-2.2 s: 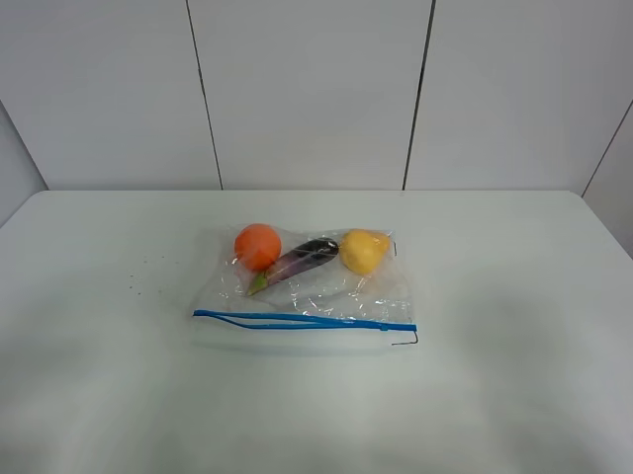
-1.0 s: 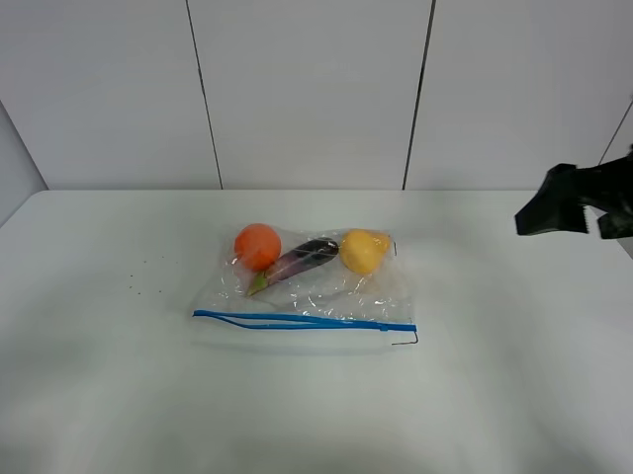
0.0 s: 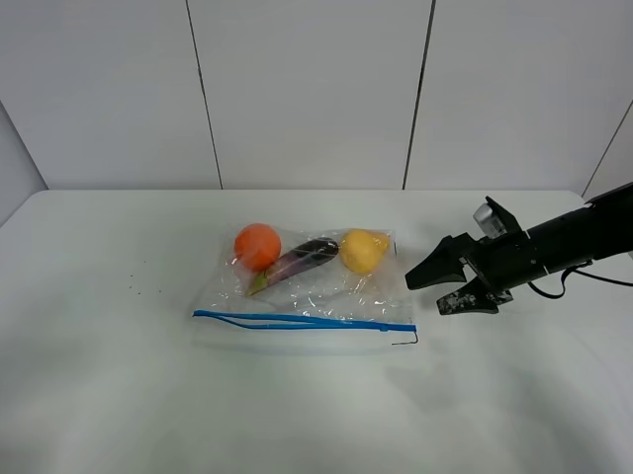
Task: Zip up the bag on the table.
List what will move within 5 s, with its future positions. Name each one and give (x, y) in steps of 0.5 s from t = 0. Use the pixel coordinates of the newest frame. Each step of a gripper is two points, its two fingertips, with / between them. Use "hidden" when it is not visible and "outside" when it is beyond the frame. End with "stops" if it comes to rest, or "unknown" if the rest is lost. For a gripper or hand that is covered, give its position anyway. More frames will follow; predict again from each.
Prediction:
clear zip bag with blue zipper: (307, 280) (307, 280) (307, 280) (307, 280) (306, 280) (306, 278) (305, 276) (305, 260) (308, 246) (311, 236) (313, 233)
orange fruit: (257, 247) (257, 247) (257, 247) (257, 247) (257, 246) (258, 245) (258, 243) (261, 235) (267, 226) (275, 221) (278, 221)
purple eggplant: (296, 263) (296, 263) (296, 263) (296, 263) (296, 262) (296, 262) (296, 261) (296, 253) (297, 246) stops
right gripper: (408, 285)/(439, 309) (398, 289)/(425, 313) (389, 292)/(413, 315) (380, 294)/(401, 318) (378, 297)/(396, 317) (382, 303)/(392, 316) (386, 308)/(389, 314) (382, 288)/(384, 294) (382, 264)/(383, 270) (383, 245)/(384, 251) (384, 236)/(385, 241)

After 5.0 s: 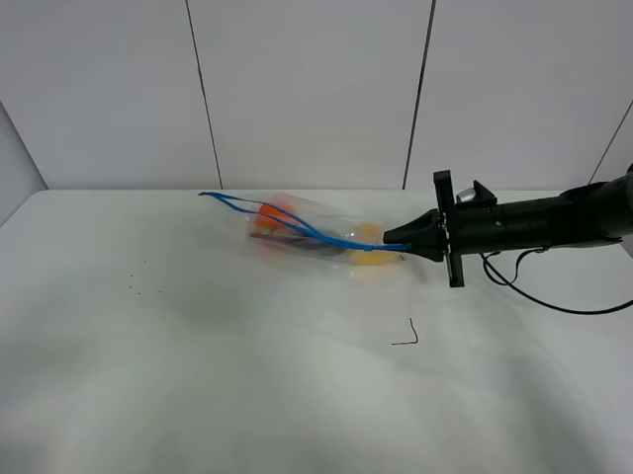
left gripper: outside outside outside (0, 25)/(29, 111) (192, 60)/(212, 138) (303, 141)/(318, 207) (357, 193)/(369, 251) (362, 209)/(374, 262) (367, 219)/(378, 269) (370, 221)/(379, 270) (368, 218)/(375, 264)
right gripper: (384, 236)/(385, 241) (386, 224)/(387, 230) stops

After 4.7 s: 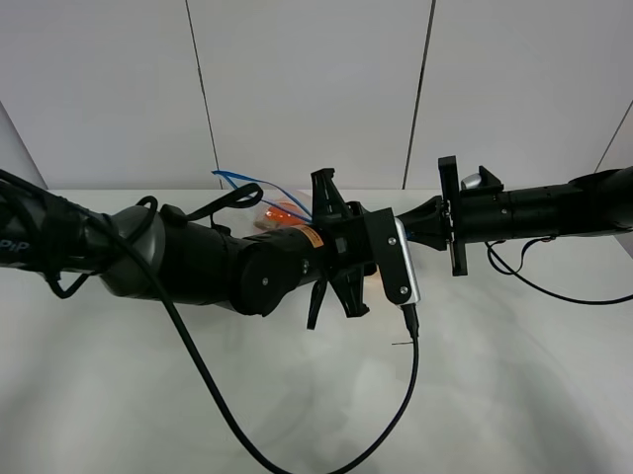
left gripper: (369, 219)/(377, 269) (367, 217)/(374, 262) (368, 221)/(373, 255) (370, 234)/(371, 239) (330, 209)/(331, 212) (288, 192)/(289, 196) (252, 181)/(253, 185) (230, 178)/(231, 182) (228, 177)/(229, 181) (220, 170)/(223, 184) (202, 187)/(208, 193)

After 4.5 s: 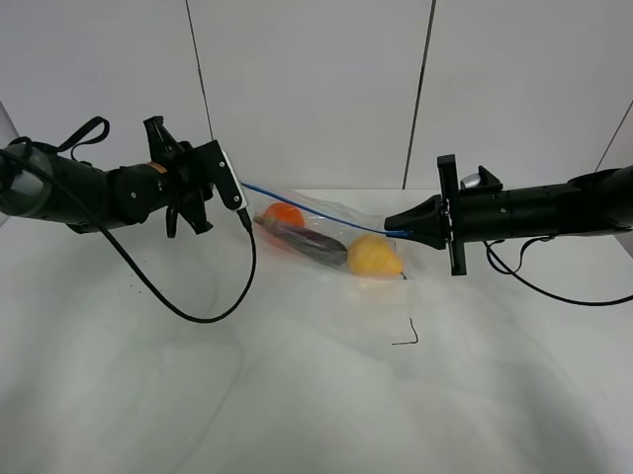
left gripper: (220, 170)/(223, 184) (201, 188)/(207, 194) (183, 206)/(192, 204) (163, 215)/(187, 210) (135, 213)/(178, 209) (94, 209)/(145, 205) (52, 225)/(111, 221) (16, 312)/(62, 306) (0, 420)/(10, 411) outside outside
right gripper: (385, 222)/(386, 228) (385, 222)/(386, 228) (385, 222)/(386, 228) (385, 222)/(386, 228) (385, 222)/(386, 228) (385, 222)/(386, 228) (385, 222)/(386, 228) (385, 222)/(386, 228) (385, 222)/(386, 228) (385, 222)/(386, 228) (382, 212)/(389, 241)

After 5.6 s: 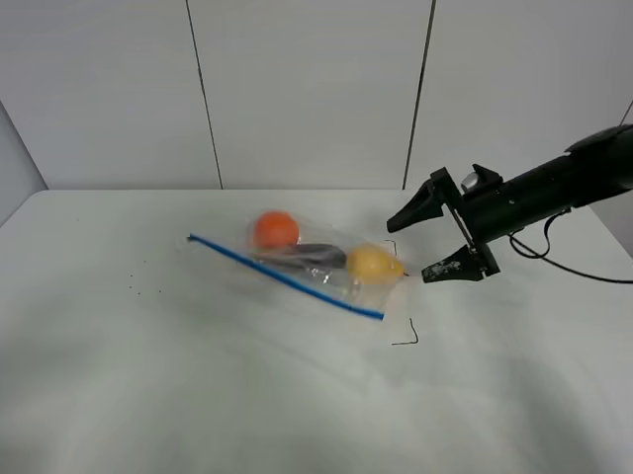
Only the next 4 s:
clear zip bag with blue zipper: (305, 262) (302, 289) (301, 296) stops
orange fruit: (276, 232) (270, 241) stops
purple eggplant: (300, 257) (296, 268) stops
yellow pear: (373, 265) (370, 275) stops
right gripper: (388, 227)/(423, 276) (457, 235)/(515, 246) (483, 236)/(549, 237) (515, 275)/(583, 276) (564, 343)/(631, 344) outside outside outside outside

